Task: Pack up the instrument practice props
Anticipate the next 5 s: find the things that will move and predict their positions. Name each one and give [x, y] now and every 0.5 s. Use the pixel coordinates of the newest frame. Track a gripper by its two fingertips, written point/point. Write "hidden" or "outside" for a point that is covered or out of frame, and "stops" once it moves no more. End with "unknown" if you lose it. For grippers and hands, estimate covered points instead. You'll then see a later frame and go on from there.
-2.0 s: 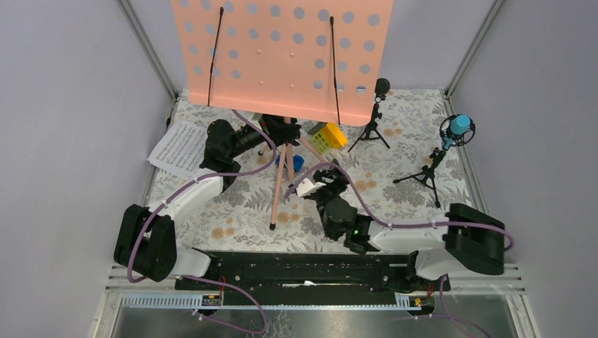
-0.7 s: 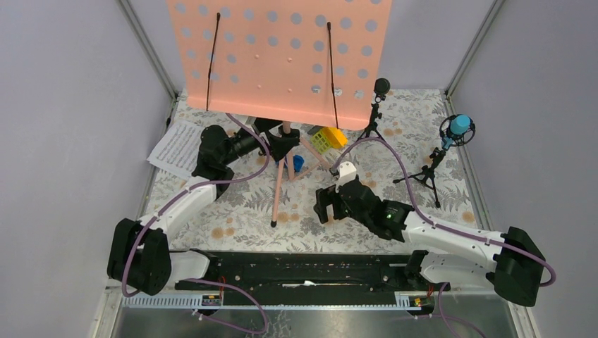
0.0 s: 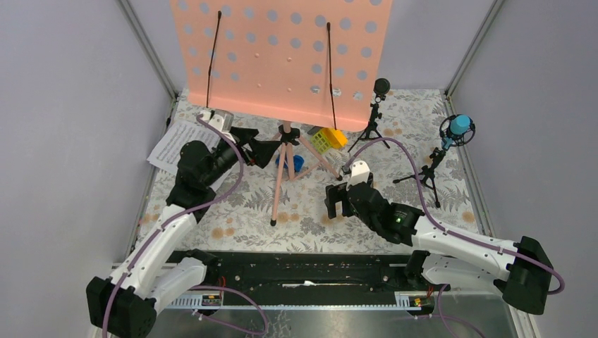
robot's left gripper: [258, 130]/[279, 140] [246, 168]/[269, 164] [239, 177]/[263, 171] [233, 175]/[257, 168] [235, 174]/[258, 169] [235, 174]/[257, 165] [256, 173]/[274, 170] [267, 169]/[283, 171] [269, 167]/[289, 169] stops
robot's right gripper: [326, 200]/[352, 191] [332, 200]/[358, 193] [334, 199]/[360, 192] [328, 194]/[354, 188] [328, 194]/[354, 188] [316, 187]/[341, 175] [307, 163]/[331, 149] [301, 165]/[321, 150] [301, 159]/[319, 147] [302, 160]/[320, 148] [306, 156]/[321, 147]

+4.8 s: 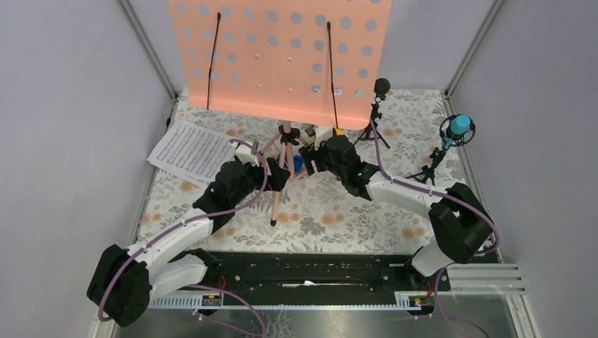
pink music stand: [280, 91] [281, 90] [292, 93] [294, 100] [285, 95] [298, 105] [294, 112] [285, 114] [292, 113] [304, 110] [305, 106]
blue toy car: [291, 162] [291, 162] [291, 161] [291, 161] [298, 164] [301, 167] hidden hidden [302, 168] stops
robot's left gripper: [267, 168]/[289, 171] [278, 168]/[289, 170] [295, 175]/[297, 176] [297, 181]/[300, 182] [294, 177]/[297, 179] [302, 183]/[305, 185] [304, 189]/[307, 191] [302, 190]/[305, 192] [305, 190]/[308, 192] [308, 189]/[311, 191] [294, 193]/[311, 204]
robot's right gripper: [304, 158]/[321, 146] [313, 154]/[317, 151] [316, 160]/[321, 156] [317, 167]/[322, 164] [313, 169]/[317, 166] [311, 177]/[314, 174] [312, 183]/[315, 180] [304, 191]/[324, 173] [299, 177]/[320, 160] [292, 177]/[313, 162] [290, 169]/[308, 157]

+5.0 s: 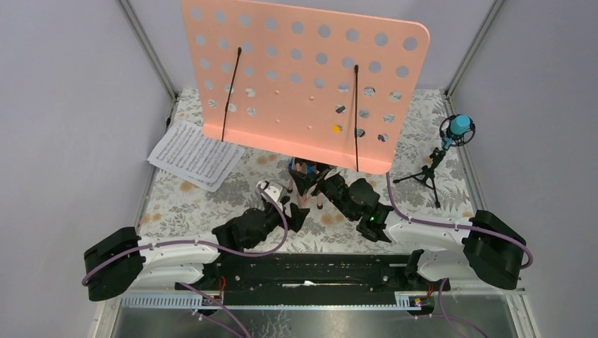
pink music stand: [305, 106] [305, 106] [317, 111] [328, 112] [332, 109] [300, 103] [250, 108] [247, 123] [265, 138] [265, 143] [263, 145]
blue toy car: [302, 168] [302, 168] [302, 168] hidden [302, 168] hidden hidden hidden [305, 168] [308, 168] [316, 170]
robot's left gripper: [290, 197]/[309, 208] [279, 197]/[301, 209] [285, 189]/[307, 206] [296, 182]/[318, 199] [311, 182]/[323, 192] [305, 182]/[317, 190] [273, 194]/[286, 198] [267, 210]/[279, 212] [269, 197]/[270, 197] [266, 184]/[274, 184] [247, 170]/[271, 168]
robot's right gripper: [291, 169]/[308, 157] [291, 169]/[307, 158] [294, 178]/[306, 166] [294, 182]/[304, 170] [296, 179]/[307, 168] [286, 174]/[297, 163] [250, 179]/[259, 168] [249, 180]/[259, 175] [264, 171]/[275, 172] [258, 164]/[271, 165] [278, 143]/[300, 136]

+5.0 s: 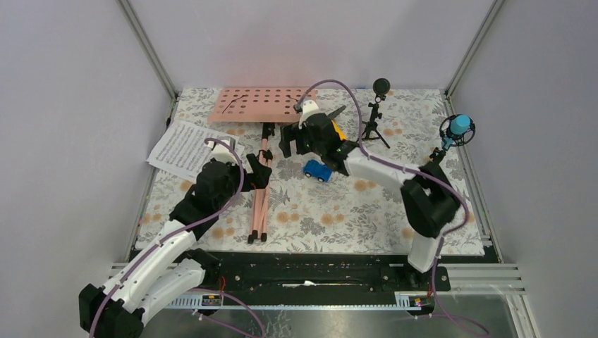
black microphone: [381, 89] [381, 89] [381, 89] [381, 89] [381, 88] [385, 85] [385, 85] [383, 86] [377, 110] [361, 152] [324, 172]
small black microphone tripod: [371, 127] [371, 127] [371, 127] [371, 127] [373, 125] [375, 122] [376, 122] [377, 125] [373, 147] [361, 186] [332, 204]
robot's left gripper: [246, 170]/[270, 169] [248, 167]/[272, 171] [308, 163]/[331, 174] [354, 137]/[376, 148] [371, 116]/[389, 123] [367, 112]/[386, 117] [372, 116]/[384, 121] [377, 120]/[384, 123] [374, 140]/[381, 145] [366, 178]/[373, 184] [336, 198]/[341, 205]
robot's right gripper: [280, 145]/[302, 136] [320, 175]/[345, 163] [377, 173]/[406, 164] [410, 185]/[440, 177] [416, 190]/[447, 184] [414, 191]/[445, 184] [413, 191]/[444, 184] [412, 191]/[443, 185] [412, 191]/[443, 185] [405, 193]/[435, 185] [376, 200]/[402, 185]

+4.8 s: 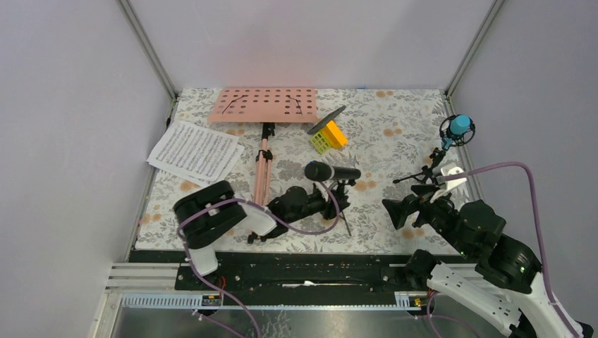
black microphone: [332, 172] [307, 172] [305, 175] [305, 175] [305, 175] [305, 174] [305, 174] [305, 174] [303, 173] [301, 166] [329, 156]
small black microphone tripod: [339, 204] [317, 204] [317, 205] [317, 205] [317, 205] [317, 205] [317, 205] [317, 205] [316, 205] [316, 205] [312, 187]
robot's left gripper: [344, 195]/[350, 202] [323, 197]/[328, 205] [313, 194]/[325, 215] [297, 185]/[311, 207] [295, 182]/[310, 202] [303, 180]/[318, 199] [307, 177]/[322, 195] [312, 177]/[325, 192] [323, 185]/[326, 190] [324, 184]/[327, 189] [317, 167]/[320, 171]
robot's right gripper: [383, 199]/[410, 185] [359, 201]/[382, 184] [355, 197]/[379, 181] [352, 185]/[377, 169] [327, 185]/[346, 158] [312, 182]/[322, 157] [305, 178]/[308, 166] [305, 180]/[308, 167] [305, 179]/[308, 166] [297, 174]/[301, 160] [322, 162]/[331, 152]

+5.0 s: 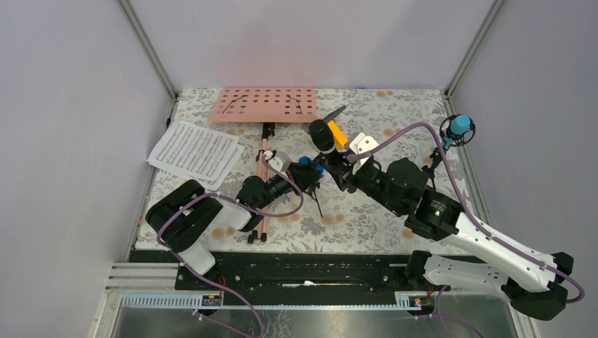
black microphone: [332, 155] [357, 170] [370, 174] [361, 180] [316, 197] [285, 205] [277, 199] [276, 198] [293, 201] [312, 207] [329, 215]
small black microphone tripod: [312, 186] [334, 165] [343, 162] stops
blue toy car: [312, 166] hidden hidden [292, 162] [292, 162] [292, 162] [292, 161] [292, 162] [292, 162] [292, 162] hidden
robot's left gripper: [316, 165]/[320, 169] [342, 145]/[344, 149] [343, 150]/[355, 164] [315, 135]/[337, 141] [233, 162]/[262, 160] [220, 174]/[251, 175] [220, 175]/[250, 175] [222, 176]/[253, 177] [227, 175]/[257, 178] [258, 165]/[284, 173] [302, 181]/[325, 195]
robot's right gripper: [324, 164]/[333, 154] [348, 179]/[358, 173] [363, 182]/[374, 178] [354, 189]/[364, 183] [308, 206]/[317, 202] [277, 211]/[286, 210] [270, 201]/[279, 203] [274, 199]/[289, 200] [308, 183]/[326, 181] [365, 174]/[386, 173] [382, 189]/[404, 188]

